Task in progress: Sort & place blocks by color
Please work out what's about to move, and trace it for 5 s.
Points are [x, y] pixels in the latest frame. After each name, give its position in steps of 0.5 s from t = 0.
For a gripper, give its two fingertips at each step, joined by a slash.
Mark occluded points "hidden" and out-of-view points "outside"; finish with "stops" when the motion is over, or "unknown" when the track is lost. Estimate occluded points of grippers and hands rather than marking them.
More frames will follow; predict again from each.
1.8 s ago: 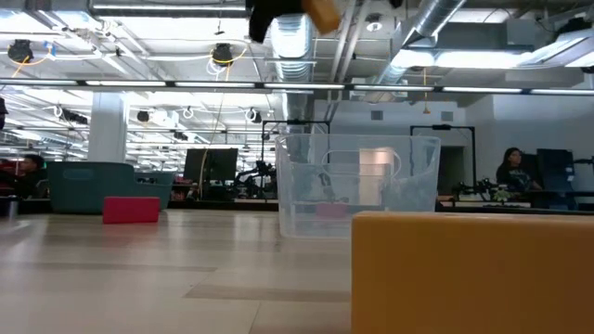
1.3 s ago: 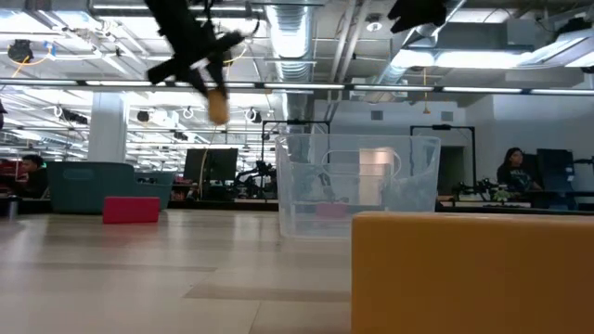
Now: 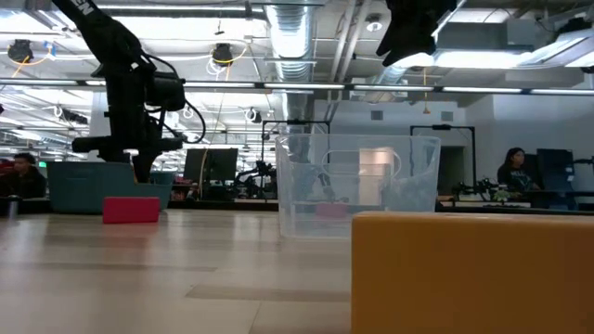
robot's left gripper: [128, 189]/[141, 189] [137, 182]/[155, 181] [194, 122]/[209, 115] [245, 83]/[257, 69] [257, 34]/[259, 12] [203, 14]/outside [170, 0]/outside [147, 59]/[124, 33] [147, 86]/[117, 52] [232, 10]/outside outside
robot's right gripper: [375, 54]/[382, 65] [383, 57]/[389, 69] [404, 69]/[409, 82] [443, 114]/[444, 131] [445, 82]/[452, 115] outside outside/[530, 209] outside/[523, 314] outside outside outside

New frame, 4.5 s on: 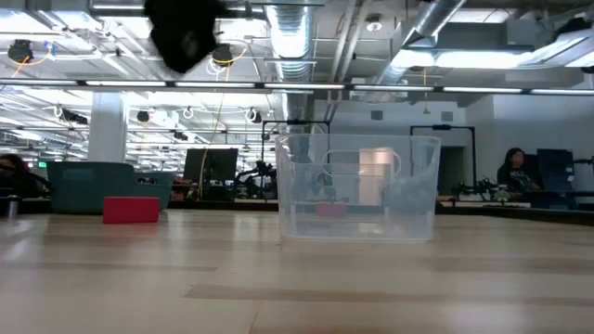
orange block: hidden hidden hidden hidden hidden hidden [232, 4] [197, 41] [149, 107] [107, 163] [91, 178]
robot's left gripper: [232, 10]/outside outside outside outside outside outside outside [190, 34]/[195, 27] [147, 104]/[157, 102] [99, 163]/[111, 165] [85, 178]/[104, 181]
robot's right gripper: outside outside outside outside outside outside outside [272, 29]/[276, 58] [289, 35]/[289, 60] [290, 39]/[288, 63] [317, 52]/[317, 73]

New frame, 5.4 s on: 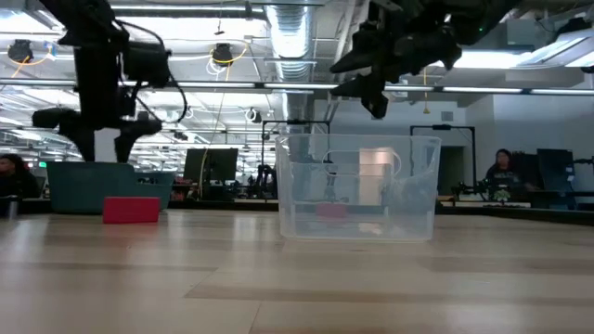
orange cube: hidden hidden hidden hidden hidden hidden hidden hidden [106, 138] [204, 80] [301, 51]
robot's left gripper: [94, 167]/[121, 170] [221, 85]/[234, 71] [205, 27]/outside [124, 35]/outside [81, 41]/outside [73, 39]/outside [74, 42]/outside [78, 43]/outside [88, 44]/[36, 1] [172, 33]/outside [210, 51]/[218, 28]
robot's right gripper: [329, 69]/[329, 92] [320, 88]/[320, 112] [257, 104]/[264, 120] [23, 99]/[119, 143] outside outside outside outside [70, 213]/[112, 221] [219, 19]/[224, 38] [312, 44]/[303, 60]

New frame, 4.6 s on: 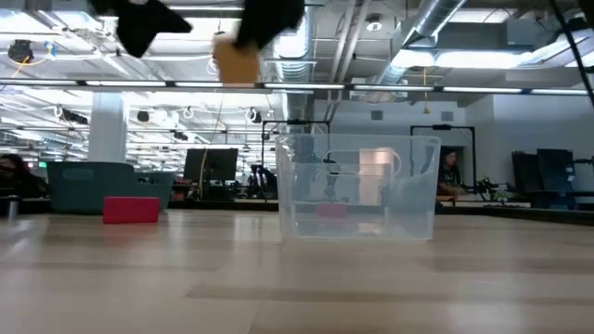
orange cube: [237, 61] [317, 48] [359, 65] [359, 61] [363, 71] [359, 73] [349, 75] [343, 85] [341, 89] [339, 87] [277, 109]
robot's left gripper: [191, 28]/outside [210, 56]/[221, 34] [265, 61]/[275, 34] [325, 65]/[333, 34] [349, 85]/[358, 55] [358, 75]/[364, 44] [347, 65]/[348, 43] [334, 96]/[340, 67] [336, 98]/[344, 67] [339, 97]/[345, 79] [290, 117]/[297, 109]
robot's right gripper: [251, 53]/[250, 65] [329, 31]/[318, 47] [368, 60]/[361, 70] [361, 52]/[354, 59] [367, 67]/[360, 73] [363, 69]/[357, 75] [345, 83]/[342, 87] [343, 92]/[341, 93] [339, 85]/[338, 85] [336, 79]/[335, 79] [337, 81]/[342, 86]

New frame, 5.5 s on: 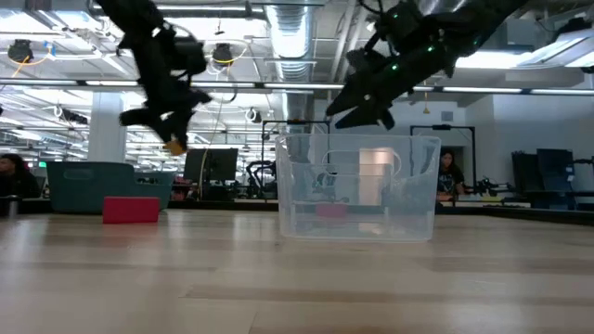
orange cube: [175, 146] [132, 168] hidden hidden hidden hidden hidden hidden hidden hidden hidden
red triangular block: [131, 210] [131, 210] [131, 210] [131, 210] [131, 210] [131, 210] [131, 210] [128, 209] [129, 212] [161, 189] [212, 149]
robot's left gripper: [175, 152]/[185, 149] [128, 170]/[142, 171] [154, 164]/[172, 162] [202, 112]/[211, 111] [185, 111]/[196, 108] [190, 111]/[202, 107] [196, 108]/[207, 105] stops
robot's right gripper: [325, 113]/[335, 126] [322, 145]/[336, 159] [308, 118]/[320, 131] [219, 98]/[231, 110] [151, 111]/[158, 121] [118, 180]/[121, 180] [146, 198]/[146, 195] [144, 199]/[144, 197] [145, 197]/[147, 196] [131, 226]/[136, 221] [188, 173]/[192, 178]

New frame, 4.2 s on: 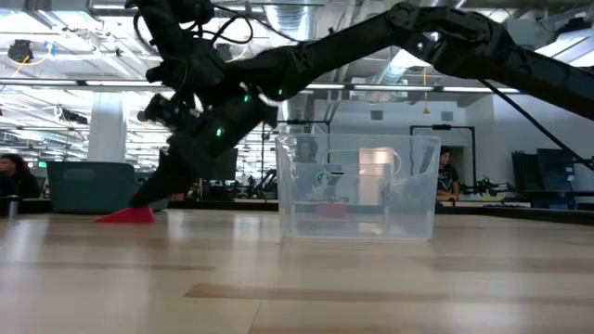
red triangular block: [130, 213] [181, 173] [233, 133] [293, 105] [334, 75] [339, 40] [328, 36] [326, 87] [329, 152] [312, 185] [303, 199]
robot's left gripper: [194, 108]/[206, 106] [194, 107]/[205, 106] [216, 101]/[225, 91] [240, 102]/[247, 86] [304, 67]/[309, 42] [327, 45]/[333, 17] [334, 23]/[334, 20] [324, 77]/[324, 74] [325, 158]/[327, 156] [308, 175]/[312, 171] [308, 135]/[313, 130]
robot's right gripper: [131, 204]/[135, 202] [141, 228]/[146, 225] [228, 134]/[231, 139] [294, 121]/[296, 125] [339, 83]/[342, 85] [333, 33]/[337, 36] [331, 28]/[335, 29] [363, 38]/[370, 43] [388, 62]/[399, 68] [395, 99]/[409, 101] [386, 148]/[401, 156]

